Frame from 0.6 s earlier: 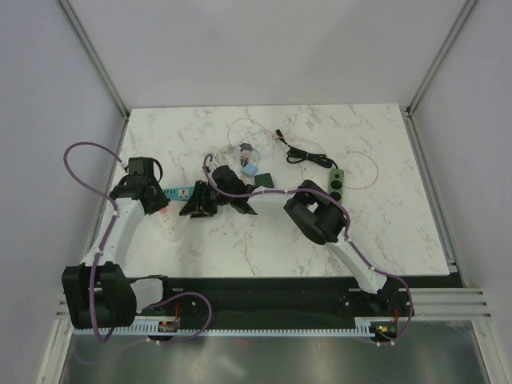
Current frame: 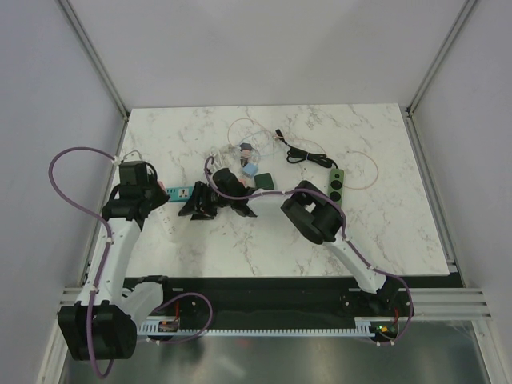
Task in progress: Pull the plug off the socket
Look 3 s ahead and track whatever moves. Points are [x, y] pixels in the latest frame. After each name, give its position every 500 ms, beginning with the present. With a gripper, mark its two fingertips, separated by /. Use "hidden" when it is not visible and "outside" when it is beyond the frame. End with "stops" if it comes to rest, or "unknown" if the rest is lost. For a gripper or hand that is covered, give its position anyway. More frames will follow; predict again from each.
pink plug adapter: [158, 190] [165, 191] [196, 196] [254, 207] stops
robot's left gripper: [161, 196]/[164, 194] [161, 196]/[164, 194] [197, 199]/[201, 198] [255, 210]/[257, 209] [254, 210]/[265, 206] [232, 205]/[254, 199] [221, 217]/[243, 213]
robot's right gripper: [181, 215]/[191, 218] [189, 216]/[208, 215] [258, 187]/[280, 185] [296, 191]/[317, 193] [295, 195]/[315, 196] [293, 196]/[313, 198] [295, 206]/[316, 211]

